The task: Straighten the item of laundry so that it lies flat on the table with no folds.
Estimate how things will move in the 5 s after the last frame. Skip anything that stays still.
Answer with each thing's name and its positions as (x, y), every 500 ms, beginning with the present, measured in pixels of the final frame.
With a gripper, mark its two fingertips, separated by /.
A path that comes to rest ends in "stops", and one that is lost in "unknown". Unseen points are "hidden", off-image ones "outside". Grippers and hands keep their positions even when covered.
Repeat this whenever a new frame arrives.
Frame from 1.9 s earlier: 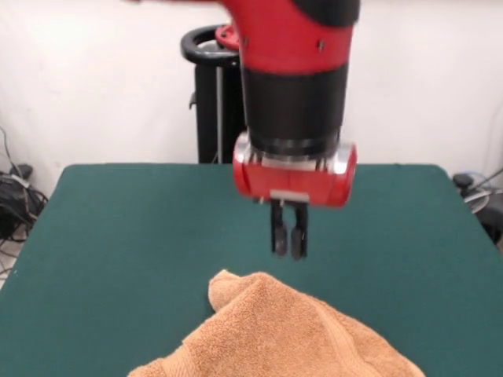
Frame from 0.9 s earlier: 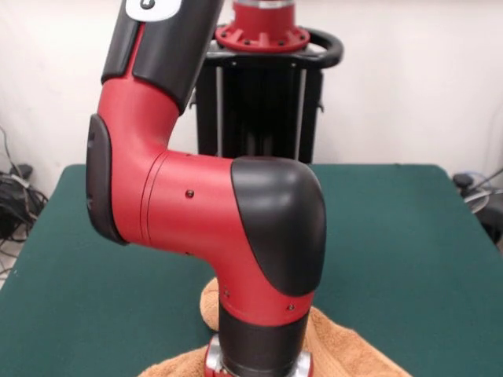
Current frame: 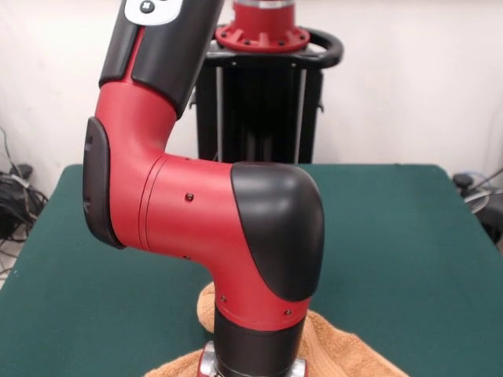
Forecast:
orange towel: (272, 348) (271, 348) (266, 351) (246, 363) (226, 362) (226, 361) (231, 362) (236, 362) (240, 362) (243, 361) (244, 360)

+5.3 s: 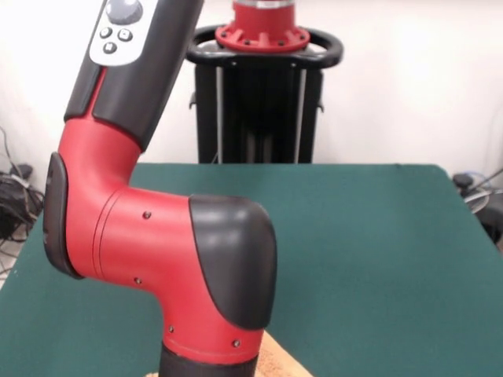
orange towel: (245, 358) (250, 355) (252, 354) (254, 354) (256, 354) (260, 353) stops
gripper: outside outside outside outside outside outside (269, 297)/(269, 297) (283, 241)/(283, 241) (256, 315)/(256, 315) (243, 374)/(243, 374) (242, 375)/(242, 375)

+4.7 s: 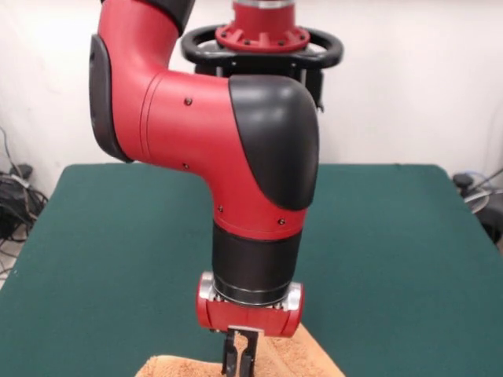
orange towel: (261, 353) (261, 353) (261, 353) (259, 356) (263, 355) (272, 355) stops
gripper: (244, 375)/(244, 375) outside outside outside outside (329, 307)/(329, 307) (355, 260)/(355, 260) (355, 269)/(355, 269) (284, 375)/(284, 375) outside outside

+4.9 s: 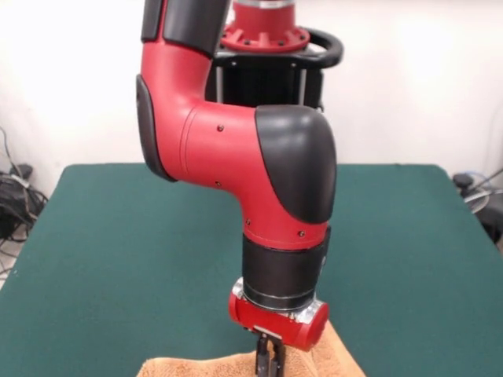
orange towel: (274, 355) (275, 357) (274, 357) (274, 354) (283, 354) (289, 354) (292, 354) (307, 354) stops
gripper: outside outside outside outside (319, 375)/(319, 375) (322, 374)/(322, 374) (326, 373)/(326, 373) (349, 364)/(349, 364) (367, 326)/(367, 326) (369, 313)/(369, 313) (365, 323)/(365, 323)

